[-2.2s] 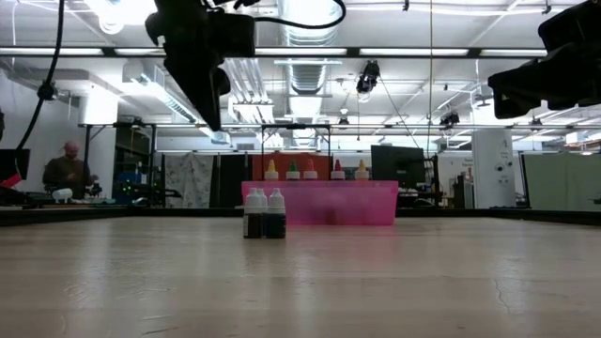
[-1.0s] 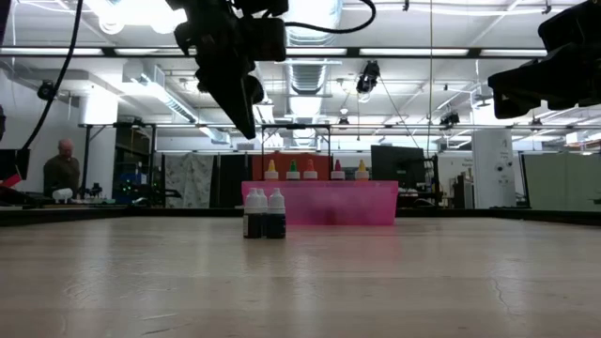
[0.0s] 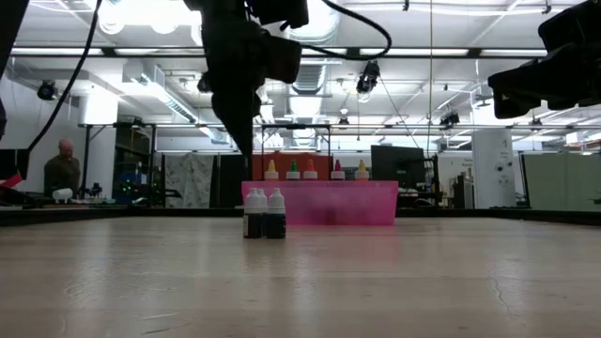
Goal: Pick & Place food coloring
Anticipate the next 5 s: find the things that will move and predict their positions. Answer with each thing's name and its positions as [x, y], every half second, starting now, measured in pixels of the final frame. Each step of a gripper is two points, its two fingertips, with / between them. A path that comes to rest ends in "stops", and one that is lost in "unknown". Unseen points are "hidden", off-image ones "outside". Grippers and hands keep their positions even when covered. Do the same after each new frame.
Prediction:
robot's left gripper: [259, 149]/[258, 140] [261, 146]/[262, 134] [272, 171]/[270, 164] [275, 172]/[270, 167] [282, 188]/[276, 185] [281, 195]/[275, 192] [282, 195]/[276, 193] [279, 199]/[272, 197] [283, 202]/[276, 201] stops

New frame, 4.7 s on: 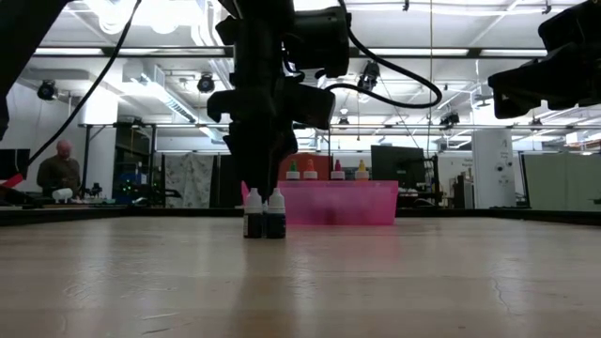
small dark food coloring bottle with white cap: [261, 212] [262, 212] [263, 210] [264, 207] [267, 165] [271, 142] [279, 146] [290, 155] [301, 167] [303, 173] hidden
robot's left gripper: [281, 202]/[277, 201] [281, 203]/[277, 202] [280, 204]/[277, 203] [282, 193]/[281, 192] [274, 149]/[274, 149] [275, 137]/[275, 136] [280, 141]/[283, 140] [294, 145]/[297, 144] [304, 160]/[307, 159] [304, 174]/[308, 173] [306, 190]/[309, 190]

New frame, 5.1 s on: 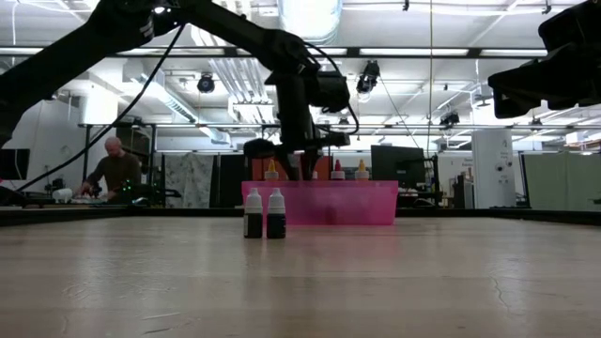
robot's left gripper: [306, 192]/[309, 192] [308, 197]/[311, 196] [305, 200]/[308, 199] [305, 200]/[310, 200] [303, 202]/[308, 202] [303, 203]/[309, 202] [302, 203]/[314, 201] [302, 189]/[314, 186] [303, 159]/[315, 155] [305, 149]/[316, 143] [284, 130]/[290, 123]

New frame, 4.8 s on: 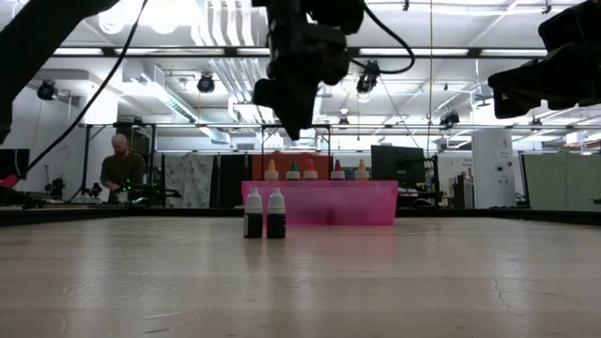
small dark food coloring bottle with white cap: [253, 213] [253, 213] [253, 213] [253, 213] [253, 213] [253, 213] [253, 213] [253, 213] [253, 213] [257, 203] [269, 165]
robot's left gripper: [302, 136]/[310, 129] [252, 126]/[253, 118] [235, 127]/[234, 118] [263, 116]/[260, 106] [269, 116]/[265, 105] [269, 156]/[264, 150] [270, 183]/[265, 180] [272, 206]/[268, 205] [273, 208]/[270, 208] [270, 206]/[269, 206] [282, 160]/[282, 159]

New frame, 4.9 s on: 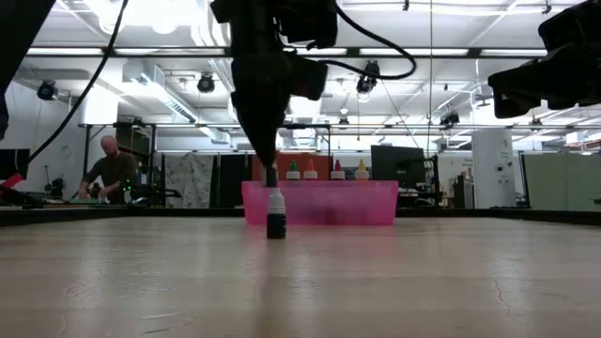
small dark food coloring bottle with white cap: [269, 168] [271, 153] [273, 137] [274, 132] [274, 139] [272, 162] hidden hidden hidden hidden hidden
robot's left gripper: [281, 166]/[281, 165] [280, 154]/[281, 152] [279, 141]/[281, 139] [278, 121]/[279, 119] [277, 143]/[280, 141] [274, 163]/[278, 162] [281, 191]/[284, 191] [284, 200]/[287, 200] [284, 207]/[288, 207] stops

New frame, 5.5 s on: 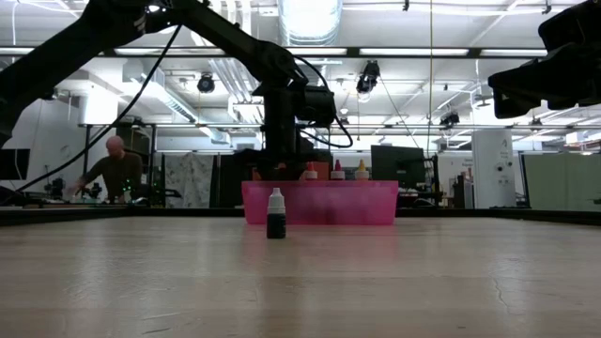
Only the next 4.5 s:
robot's left gripper: [285, 207]/[292, 206] [283, 207]/[295, 206] [281, 195]/[294, 193] [277, 173]/[288, 171] [278, 144]/[289, 140] [293, 133]/[302, 127] [299, 121]/[307, 114] [298, 101]/[301, 90] [287, 127]/[290, 117] [294, 177]/[300, 171]

